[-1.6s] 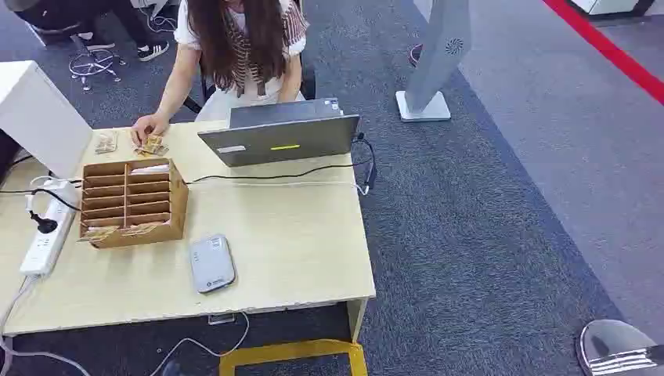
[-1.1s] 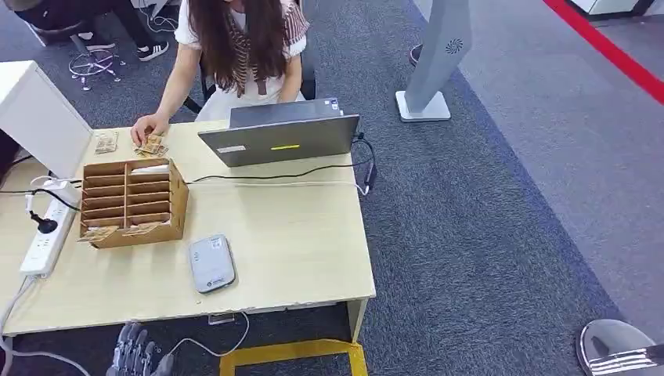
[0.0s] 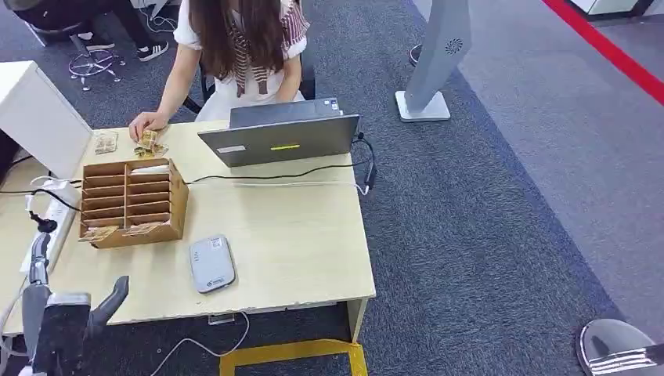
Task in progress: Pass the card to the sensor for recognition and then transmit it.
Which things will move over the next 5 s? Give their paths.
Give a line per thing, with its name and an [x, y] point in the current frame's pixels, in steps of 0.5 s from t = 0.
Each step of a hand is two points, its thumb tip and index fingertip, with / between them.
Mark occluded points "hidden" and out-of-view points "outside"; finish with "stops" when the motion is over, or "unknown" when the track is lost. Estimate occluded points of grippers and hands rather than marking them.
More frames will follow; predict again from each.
yellow-brown printed card: [147, 138] [131, 142] [114, 145] [98, 149] [90, 135] [83, 122] [176, 192] [204, 228] [204, 240] [203, 230] [202, 219]
five-fingered robot hand: [125, 278]/[45, 235] [113, 238]/[41, 186] [102, 198]/[38, 137] [91, 158]/[34, 88] [85, 144]/[49, 100] [79, 131]/[64, 112] [175, 202]/[166, 185] [198, 234]/[193, 217] [200, 245]/[195, 229] [199, 235]/[194, 218] [198, 224]/[193, 208]
human hand on the left: [149, 128]/[139, 138] [132, 133]/[121, 141] [114, 138]/[104, 144] [96, 143]/[86, 146] [88, 128]/[86, 138] [79, 112]/[85, 130] [193, 83]/[188, 92] outside outside outside outside

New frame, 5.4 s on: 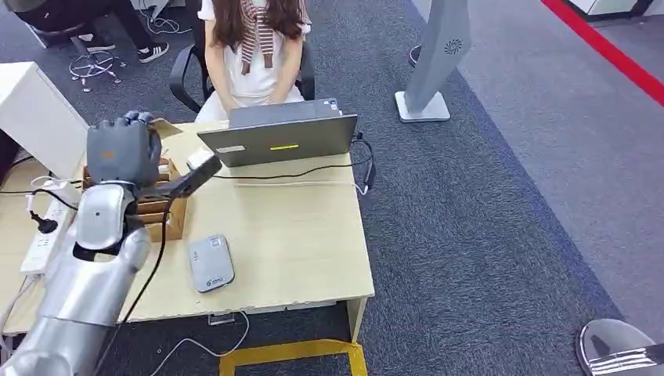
yellow-brown printed card: [163, 129] [94, 98] [92, 105] [91, 108] [106, 140] hidden [147, 150] stops
five-fingered robot hand: [156, 136]/[147, 115] [88, 105]/[79, 81] [87, 112]/[79, 88] [94, 124]/[81, 81] [158, 182]/[146, 123] [169, 222]/[156, 161] [154, 248]/[140, 190] [145, 250]/[129, 193] [138, 245]/[120, 189] [138, 244]/[121, 188] [140, 241]/[126, 191]
human hand on the left: outside [123, 53]/[128, 71] [93, 82]/[95, 108] [89, 91]/[89, 104] [118, 131]/[105, 140] [143, 147]/[128, 151] [158, 145]/[146, 147] [173, 144]/[162, 144] [184, 155]/[174, 155] [177, 159]/[169, 160] [174, 157]/[167, 159]

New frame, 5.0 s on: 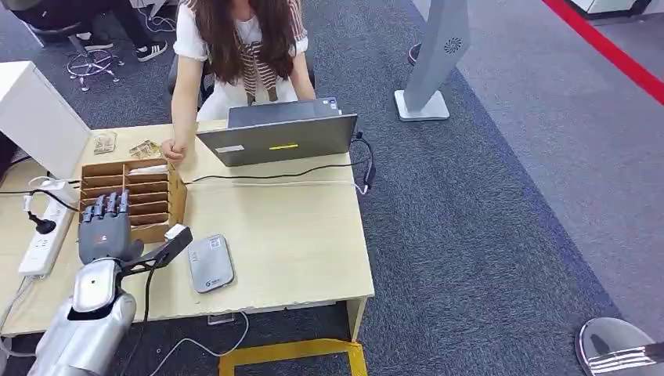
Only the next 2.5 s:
tan printed card: [143, 228] [146, 224] [131, 186] [117, 148] [102, 110] [99, 111]
five-fingered robot hand: [140, 241]/[126, 191] [136, 231]/[129, 211] [121, 193]/[111, 172] [106, 155]/[94, 133] [91, 117]/[77, 95] [96, 127]/[80, 96]
human hand on the left: [174, 157]/[167, 159] [174, 158]/[166, 159] [153, 135]/[149, 142] [131, 112]/[131, 126] [109, 89]/[114, 109] [99, 88]/[103, 108]

